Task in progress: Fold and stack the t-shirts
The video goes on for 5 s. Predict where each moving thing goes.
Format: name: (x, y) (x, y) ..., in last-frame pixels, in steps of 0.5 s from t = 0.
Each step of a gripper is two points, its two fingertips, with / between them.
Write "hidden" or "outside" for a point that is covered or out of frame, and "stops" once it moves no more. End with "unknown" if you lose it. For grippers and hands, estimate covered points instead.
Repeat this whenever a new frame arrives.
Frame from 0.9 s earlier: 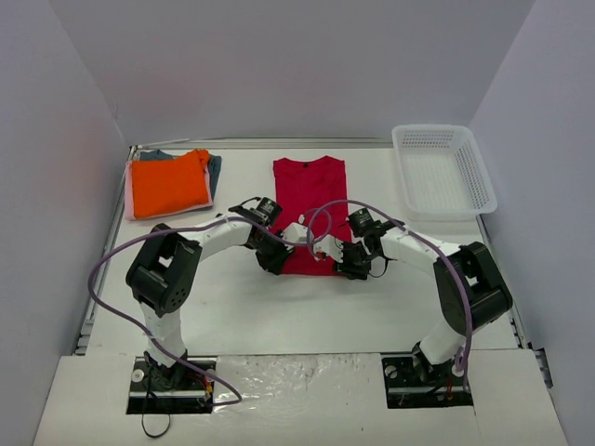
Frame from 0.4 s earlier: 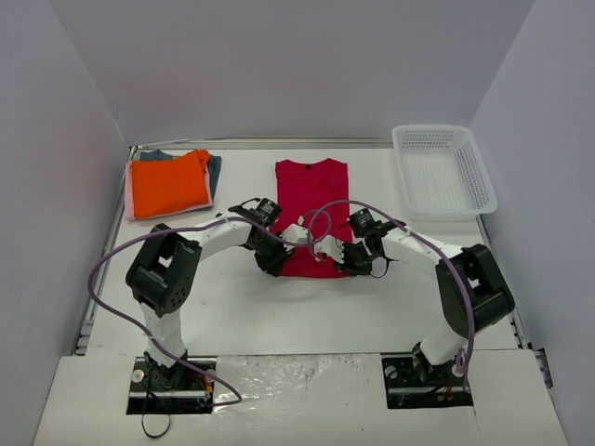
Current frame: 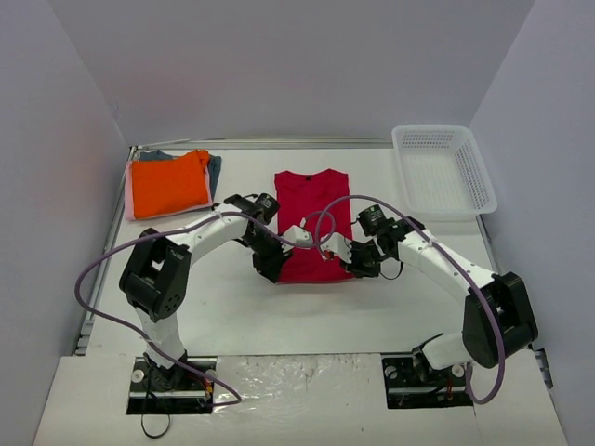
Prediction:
red t-shirt: (313, 228) (309, 241) (306, 242) (306, 241) (308, 237) (307, 235) stops
robot's left gripper: (275, 281)/(275, 281) (271, 291)/(270, 291) (263, 280)/(263, 280) (262, 259)/(262, 259) (264, 231)/(264, 231) (264, 218)/(265, 219) (258, 190)/(264, 200) (192, 196)/(213, 202) (167, 219)/(196, 221) (165, 222)/(195, 225) (171, 226)/(199, 228)
robot's right gripper: (355, 277)/(355, 277) (355, 278)/(355, 278) (350, 264)/(350, 264) (349, 246)/(349, 246) (348, 221)/(348, 221) (341, 206)/(341, 205) (338, 196)/(341, 185) (309, 222)/(314, 205) (293, 268)/(296, 254) (284, 266)/(288, 253) (281, 260)/(281, 260)

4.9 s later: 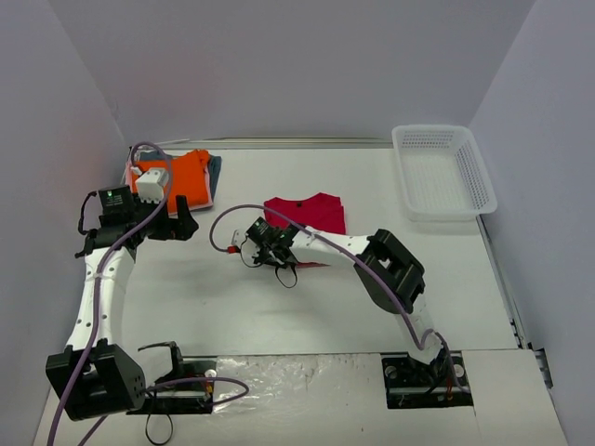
red t-shirt: (306, 232) (304, 232) (304, 232) (305, 232) (305, 231) (296, 227) (256, 202) (234, 189) (209, 170) (197, 165) (189, 163)
robot's left gripper: (168, 224)/(197, 226) (191, 230)/(214, 225) (234, 246)/(250, 231) (267, 230)/(281, 213) (291, 223)/(294, 219) (291, 206)/(291, 206) (248, 176)/(248, 176) (223, 159)/(223, 159) (210, 139)/(211, 139) (190, 134)/(191, 135) (170, 131)/(171, 132)
robot's right gripper: (282, 260)/(282, 260) (283, 254)/(283, 254) (285, 239)/(285, 239) (288, 240)/(288, 240) (288, 243)/(288, 243) (323, 255)/(326, 232) (365, 271)/(372, 251) (355, 279)/(361, 259) (354, 286)/(359, 267) stops

